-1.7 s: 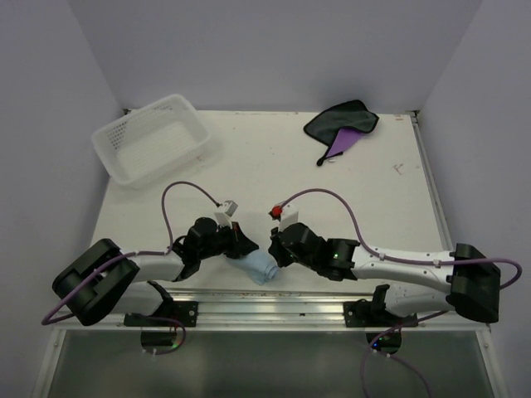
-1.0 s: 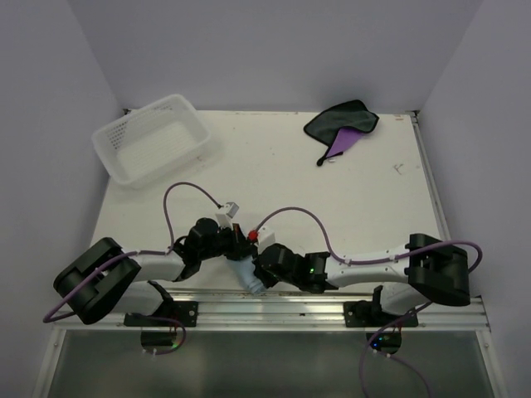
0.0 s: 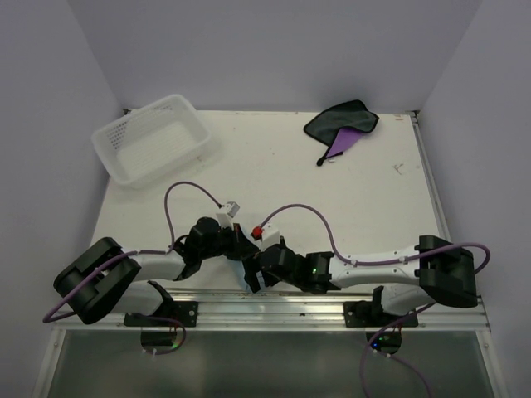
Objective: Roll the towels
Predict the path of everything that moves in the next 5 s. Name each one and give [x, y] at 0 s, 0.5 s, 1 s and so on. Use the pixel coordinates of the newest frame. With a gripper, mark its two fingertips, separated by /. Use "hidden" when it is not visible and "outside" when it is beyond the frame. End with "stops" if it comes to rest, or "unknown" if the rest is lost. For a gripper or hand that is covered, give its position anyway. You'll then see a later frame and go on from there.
light blue towel: [246, 268] [245, 268] [244, 265] [244, 255] [249, 246] [252, 243] [252, 242] [257, 241] [262, 241] [262, 241] [257, 241]
robot's left gripper: [258, 248]/[258, 248] [257, 248]/[257, 248] [257, 246]/[257, 246] [252, 215]/[263, 216] [234, 214]/[251, 216] [226, 229]/[250, 233] [223, 237]/[249, 238] [231, 238]/[256, 235] [234, 238]/[260, 234] [217, 243]/[243, 239] [221, 232]/[247, 228]
robot's right gripper: [245, 278]/[267, 264] [243, 283]/[264, 270] [249, 280]/[257, 275] [251, 278]/[258, 274] [258, 270]/[265, 266] [256, 269]/[262, 265] [255, 268]/[261, 264] [263, 269]/[269, 265] [267, 268]/[272, 264] [261, 268]/[267, 265] [257, 268]/[263, 265]

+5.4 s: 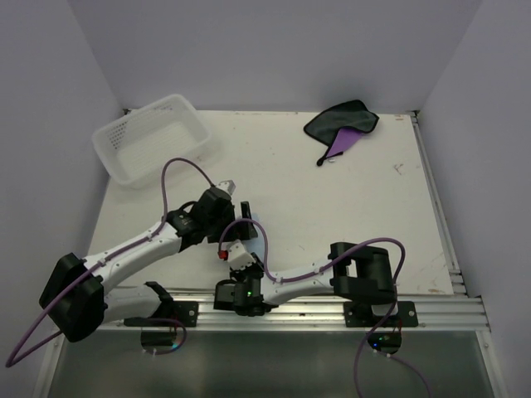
robot's left gripper: [230, 237]/[256, 234] [234, 243]/[260, 241] [234, 247]/[259, 246] [237, 247]/[258, 247] [241, 246]/[257, 247] [245, 242]/[260, 243] [247, 238]/[261, 240] [246, 236]/[260, 239] [244, 235]/[257, 239] [246, 238]/[256, 242] [251, 233]/[260, 237]
robot's right gripper: [254, 269]/[261, 265] [251, 269]/[258, 265] [250, 269]/[257, 264] [250, 269]/[258, 264] [249, 270]/[260, 263] [246, 275]/[263, 265] [250, 286]/[269, 275] [265, 282]/[284, 273] [277, 278]/[296, 271] [286, 272]/[300, 268] [284, 265]/[294, 263]

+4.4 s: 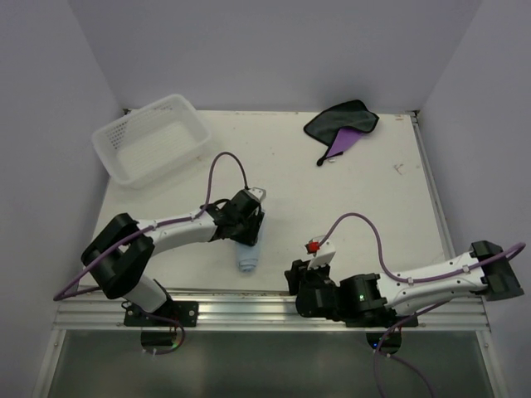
light blue towel: [251, 239] [254, 236] [257, 233] [260, 231] [261, 228] [264, 224] [267, 218] [266, 218] [265, 222] [265, 228] [267, 234]
robot's left gripper: [244, 236]/[256, 240] [249, 235]/[258, 239] [252, 230]/[261, 233] [258, 230]/[265, 233] [259, 227]/[267, 229] [263, 222]/[271, 224] [269, 217]/[275, 218] [264, 215]/[271, 217] [259, 224]/[266, 226] [261, 228]/[267, 231] [269, 232]/[275, 236]
robot's right gripper: [285, 272]/[300, 268] [285, 265]/[295, 263] [278, 262]/[286, 261] [272, 254]/[280, 254] [252, 252]/[268, 252] [242, 251]/[260, 250] [245, 250]/[263, 248] [267, 250]/[277, 247] [283, 253]/[285, 253] [283, 236]/[284, 236] [274, 232]/[275, 232]

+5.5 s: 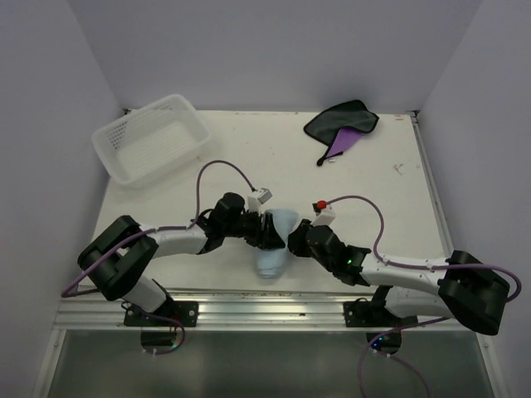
light blue towel: [275, 242] [274, 247] [271, 248] [265, 248] [264, 249] [264, 250] [264, 250] [265, 252] stops
robot's left gripper: [275, 240]/[284, 245] [264, 242]/[281, 248] [251, 239]/[272, 246] [251, 234]/[273, 241] [243, 237]/[267, 245] [249, 232]/[273, 240] [246, 236]/[272, 245] [250, 242]/[277, 251] [250, 247]/[277, 254] [251, 250]/[278, 257] [252, 251]/[274, 259]
robot's right gripper: [284, 238]/[286, 238] [283, 241]/[285, 241] [280, 245]/[282, 245] [273, 244]/[275, 244] [275, 240]/[277, 241] [288, 234]/[291, 234] [298, 234]/[302, 235] [301, 236]/[305, 237] [303, 239]/[307, 240] stops

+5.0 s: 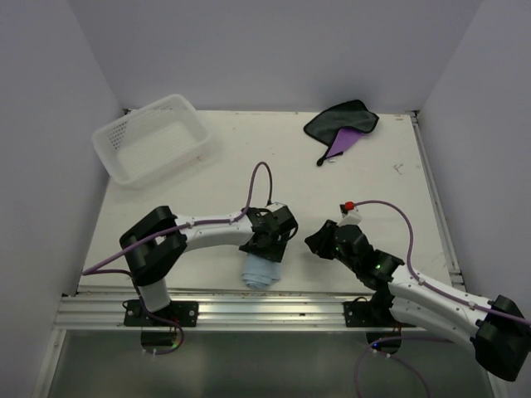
light blue towel: [265, 255] [265, 255] [257, 250] [239, 219] [203, 152] [170, 120] [172, 127] [175, 130] [178, 132] stops
robot's left gripper: [252, 251]/[274, 259] [256, 251]/[274, 258] [249, 245]/[266, 249] [231, 218]/[248, 218] [195, 154]/[211, 149] [157, 123]/[171, 115] [166, 138]/[178, 128] [172, 139]/[182, 129] [177, 143]/[188, 131] [176, 145]/[191, 131] [171, 145]/[189, 130]
robot's right gripper: [306, 240]/[310, 241] [307, 241]/[311, 242] [308, 242]/[312, 243] [306, 237]/[311, 238] [300, 226]/[305, 227] [303, 226]/[308, 227] [306, 223]/[312, 224] [308, 223]/[314, 224] [307, 221]/[312, 222] stops

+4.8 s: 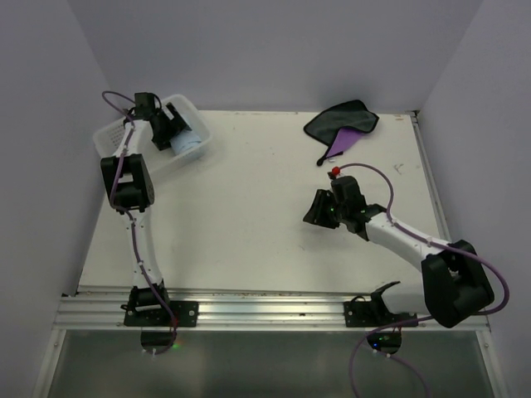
dark grey and purple towel: [341, 127] [341, 127] [341, 127] [341, 127] [341, 127] [318, 159] [294, 192] [293, 199] [293, 206] [294, 212] [294, 212]
robot's left gripper: [174, 145]/[190, 130] [163, 136]/[182, 122] [160, 124]/[186, 114] [198, 159]/[225, 160] [210, 167]/[237, 173] [205, 166]/[233, 171] [196, 162]/[226, 167] [201, 166]/[230, 171] [226, 177]/[252, 181] [272, 142]/[292, 153] [275, 147]/[291, 159]
robot's right gripper: [304, 219]/[312, 221] [304, 216]/[314, 218] [316, 161]/[328, 165] [326, 146]/[335, 149] [319, 158]/[329, 161] [317, 172]/[317, 172] [280, 240]/[280, 240] [301, 271]/[312, 270] [321, 232]/[337, 237] [334, 217]/[344, 224] [330, 216]/[339, 222]

